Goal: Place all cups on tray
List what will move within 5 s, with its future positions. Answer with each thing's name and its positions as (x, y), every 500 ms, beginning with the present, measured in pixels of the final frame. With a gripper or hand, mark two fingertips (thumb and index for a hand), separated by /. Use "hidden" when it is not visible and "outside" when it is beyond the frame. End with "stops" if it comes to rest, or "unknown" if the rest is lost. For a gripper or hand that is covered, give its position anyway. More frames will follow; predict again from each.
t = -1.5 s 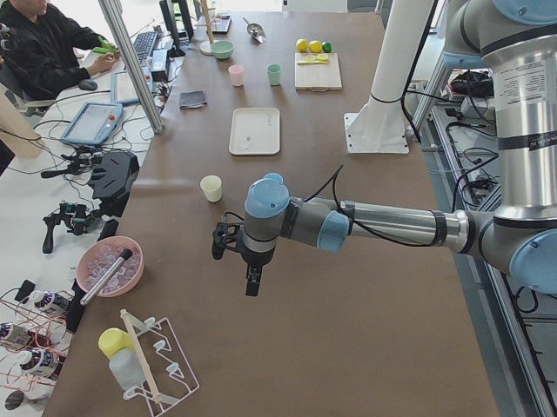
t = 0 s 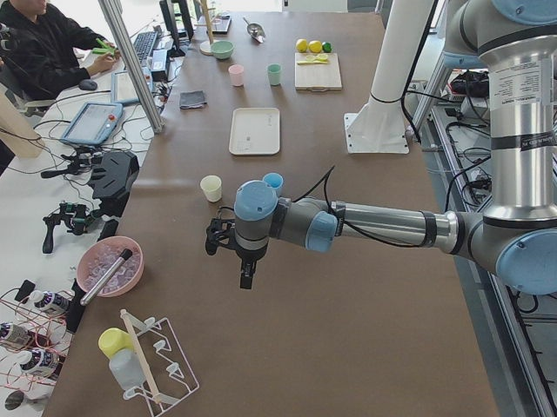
green handheld tool: (105, 48) (108, 51) (111, 53) stops
human hand on the left: (111, 53)/(117, 55) (105, 49)/(113, 52) stops
robot's left gripper: (246, 284)/(251, 254) (246, 280)/(252, 250) (243, 277)/(249, 247) (233, 257)/(241, 230) (226, 222)/(235, 197) (238, 200)/(244, 178) (264, 192)/(266, 172) (271, 197)/(273, 177) (270, 201)/(272, 182) (275, 198)/(277, 185) (274, 191)/(274, 190)
robot's right gripper: (287, 9)/(287, 3) (287, 9)/(287, 3) (288, 9)/(288, 3) (287, 8)/(287, 3) (285, 8)/(284, 3) (285, 9)/(283, 4) (280, 13)/(281, 8) (277, 21)/(278, 16) stops

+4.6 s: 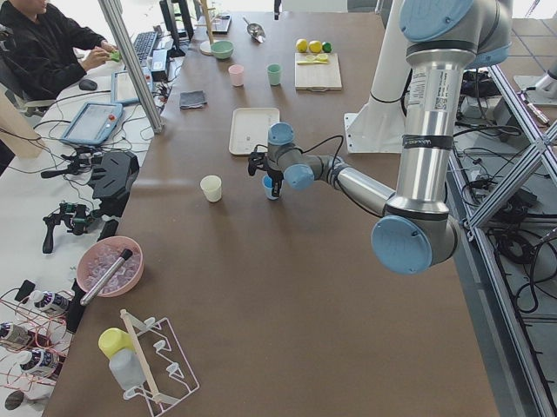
blue cup: (272, 187) (275, 185) (263, 162) (258, 148) (260, 141) (261, 134) stops
robot's left gripper: (275, 197)/(277, 186) (272, 189)/(272, 189) (259, 162)/(259, 161) (265, 136)/(265, 135) (269, 132)/(269, 132) (264, 137)/(264, 136) (255, 139)/(254, 132) (253, 140)/(250, 124) (252, 139)/(250, 123) (240, 136)/(239, 120) (204, 151)/(207, 135)
robot's right gripper: (277, 23)/(278, 18) (277, 23)/(279, 18) (277, 25)/(278, 20) (274, 43)/(275, 36) (273, 57)/(275, 50) (274, 62)/(276, 54) (272, 67)/(275, 59) (273, 69)/(276, 60) (274, 72)/(277, 63) (276, 74)/(276, 73) (273, 72)/(273, 72)

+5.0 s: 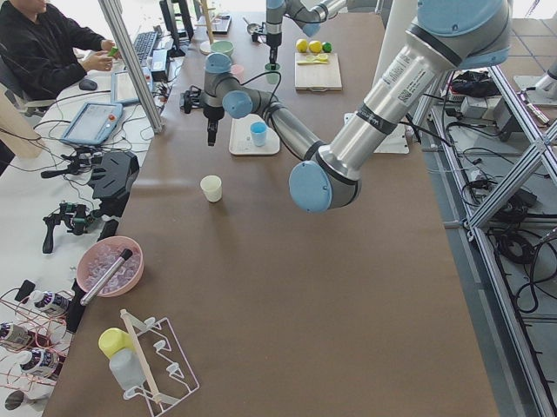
cream cup: (211, 189) (211, 189) (211, 189) (211, 189) (211, 189) (211, 189) (211, 189) (210, 166) (208, 138) (223, 135) (239, 133)
green cup: (272, 74) (264, 85) (255, 96) (258, 104) (262, 111) stops
robot's left gripper: (206, 150)/(208, 133) (185, 178)/(192, 162) (186, 189)/(194, 172) (190, 193)/(198, 176) (200, 193)/(208, 177) (205, 198)/(212, 181) (208, 198)/(212, 188) (209, 185)/(210, 185) (208, 143)/(208, 143) (235, 128)/(235, 128) (242, 136)/(242, 135)
robot's right gripper: (273, 72)/(273, 72) (265, 79)/(265, 78) (257, 93)/(257, 93) (263, 105)/(263, 105) (262, 106)/(264, 102) (252, 88)/(258, 81) (246, 79)/(252, 72) (241, 70)/(247, 63) (241, 65)/(245, 57) (241, 54)/(243, 46) (241, 51)/(243, 43)

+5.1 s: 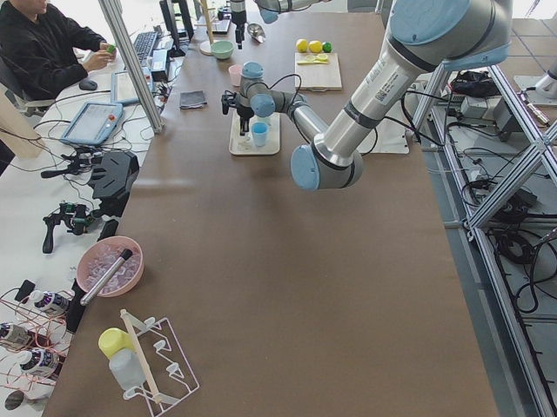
pink cup: (237, 75) (237, 75) (237, 75) (237, 75) hidden hidden hidden hidden (245, 113) stops
robot's left gripper: (243, 136)/(243, 136) (244, 137)/(244, 135) (243, 133)/(244, 120) (237, 124)/(238, 109) (233, 122)/(234, 106) (222, 129)/(224, 113) (210, 151)/(216, 135) (200, 168)/(209, 151) (194, 179)/(203, 162) (188, 198)/(197, 178) (200, 234)/(209, 213)
robot's right gripper: (240, 52)/(242, 44) (233, 61)/(237, 53) (236, 70)/(240, 62) (240, 75)/(242, 68) (239, 73)/(239, 72) (232, 68)/(232, 68) (238, 90)/(238, 90) (247, 106)/(248, 106) (238, 103)/(241, 99) (230, 71)/(235, 62) (256, 37)/(256, 28)

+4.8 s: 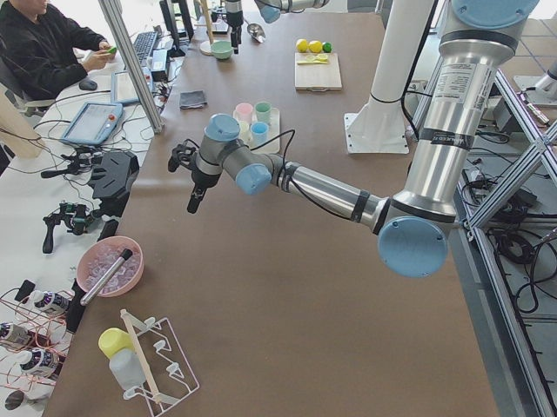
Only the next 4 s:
robot's left gripper: (195, 221)/(204, 200) (210, 262)/(219, 237) (225, 295)/(233, 264) (233, 288)/(238, 256) (235, 288)/(240, 256) (237, 290)/(242, 259) stops
robot's right gripper: (246, 46)/(247, 37) (271, 21)/(269, 13) (283, 13)/(282, 5) (285, 9)/(284, 2) stops

